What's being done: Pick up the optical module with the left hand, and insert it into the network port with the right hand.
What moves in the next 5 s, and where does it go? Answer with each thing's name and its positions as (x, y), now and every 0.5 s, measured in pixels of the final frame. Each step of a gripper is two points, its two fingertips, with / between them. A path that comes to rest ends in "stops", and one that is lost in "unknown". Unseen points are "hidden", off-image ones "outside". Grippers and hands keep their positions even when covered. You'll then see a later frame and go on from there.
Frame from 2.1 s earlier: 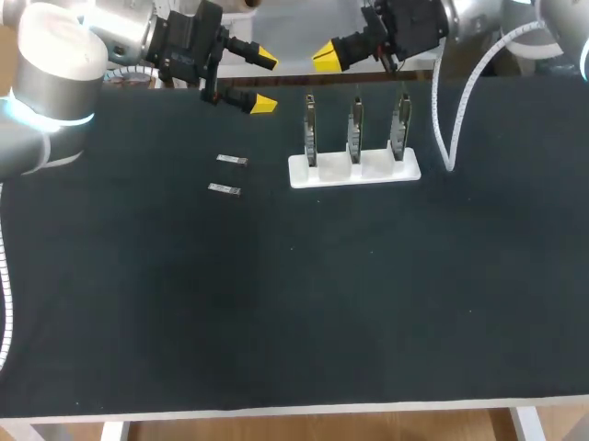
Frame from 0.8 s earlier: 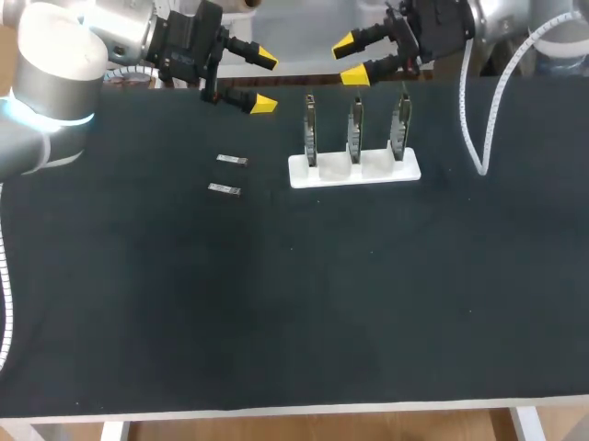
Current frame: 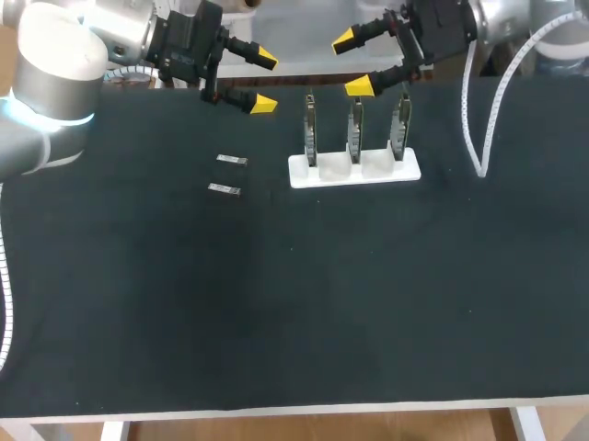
robot's left gripper: (276, 66)/(274, 104) (276, 66)/(274, 104) (276, 66)/(274, 104) (276, 66)/(274, 104) (276, 66)/(274, 104) (276, 66)/(274, 104) (276, 66)/(274, 104) (276, 66)/(274, 104) (276, 66)/(274, 104) (273, 69)/(271, 107) (265, 89)/(258, 121)
robot's right gripper: (346, 87)/(334, 49) (369, 86)/(357, 50) (379, 96)/(372, 59) (379, 99)/(371, 62) (382, 103)/(372, 68) (382, 103)/(372, 69) stops

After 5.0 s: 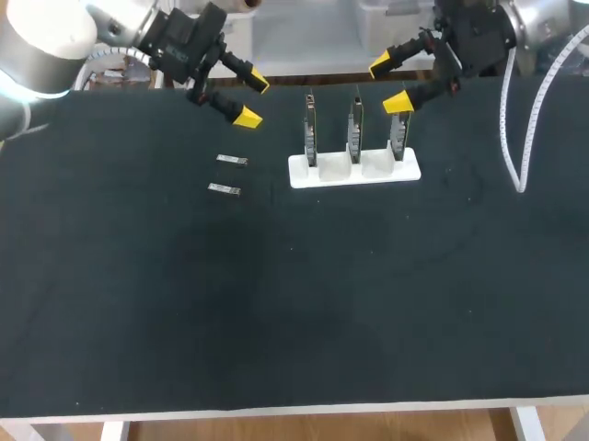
robot's left gripper: (265, 89)/(258, 121) (266, 125)/(263, 151) (261, 125)/(261, 155) (259, 127)/(261, 158) (235, 148)/(240, 179) (229, 149)/(232, 183) (230, 146)/(233, 180) (237, 133)/(236, 167) (226, 162)/(224, 195) (228, 157)/(227, 194) (228, 157)/(227, 192)

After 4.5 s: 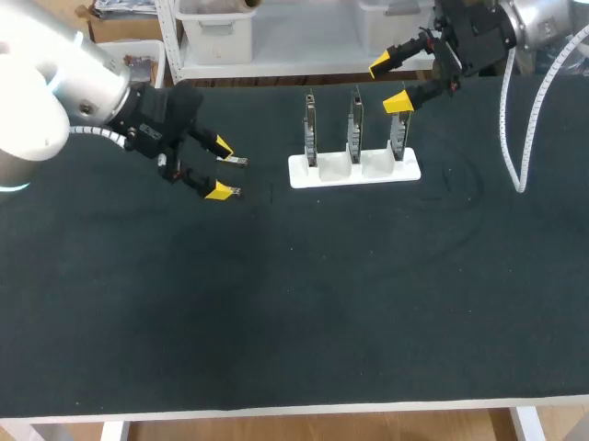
robot's left gripper: (228, 157)/(227, 194) (228, 157)/(227, 192) (226, 156)/(224, 192) (228, 151)/(224, 189) (229, 164)/(225, 200) (228, 169)/(222, 205) (228, 150)/(225, 184) (216, 155)/(218, 189) (219, 155)/(218, 193) (226, 153)/(222, 190) (225, 152)/(221, 189)

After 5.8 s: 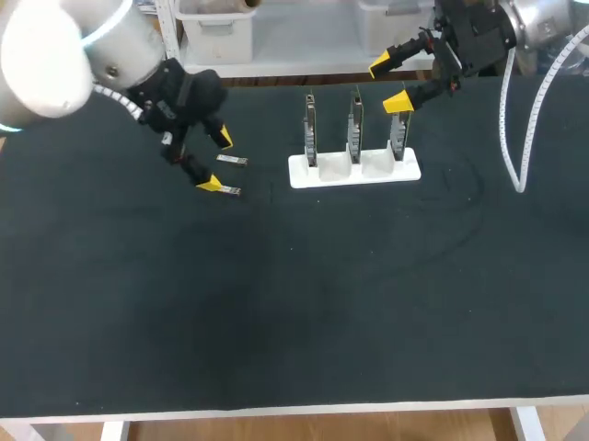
robot's left gripper: (227, 147)/(218, 186) (236, 158)/(225, 193) (231, 169)/(222, 204) (237, 162)/(228, 198) (235, 164)/(226, 201) (226, 165)/(215, 202) (218, 163)/(207, 200) (223, 169)/(212, 206) (228, 168)/(214, 203) (226, 168)/(212, 203) (225, 165)/(211, 200)

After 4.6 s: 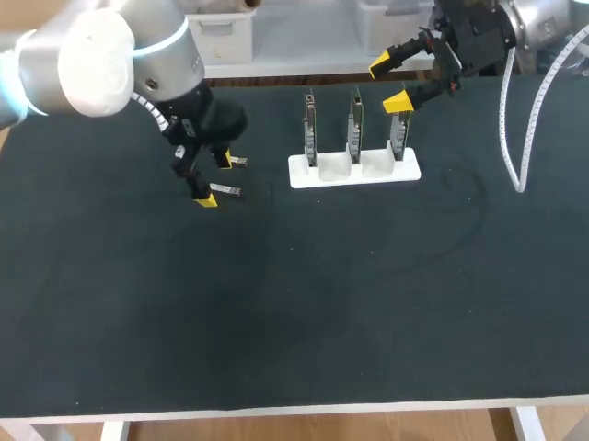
robot's left gripper: (226, 168)/(212, 203) (226, 163)/(212, 198) (227, 170)/(213, 204) (218, 171)/(204, 204) (218, 166)/(204, 199) (217, 167)/(202, 199) (215, 168)/(200, 200) (217, 173)/(202, 205) (218, 167)/(204, 200) (217, 168)/(203, 200) (214, 166)/(199, 198)

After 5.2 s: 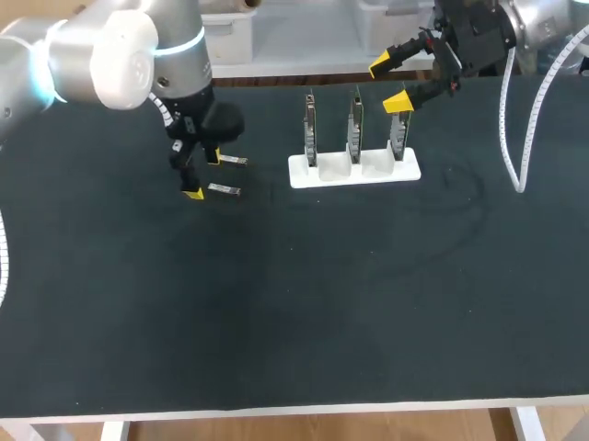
small silver optical module: (225, 189) (225, 189) (225, 189) (225, 189) (225, 189) (225, 187) (226, 173) (220, 155) (214, 156) (214, 156) (216, 128)
robot's left gripper: (214, 163)/(198, 196) (214, 167)/(200, 199) (213, 169)/(199, 201) (215, 169)/(200, 201) (216, 171)/(202, 199) (211, 184)/(208, 188) (210, 169)/(209, 173) (208, 153)/(206, 158) (205, 156)/(203, 161) (205, 156)/(204, 161) (207, 129)/(206, 134)

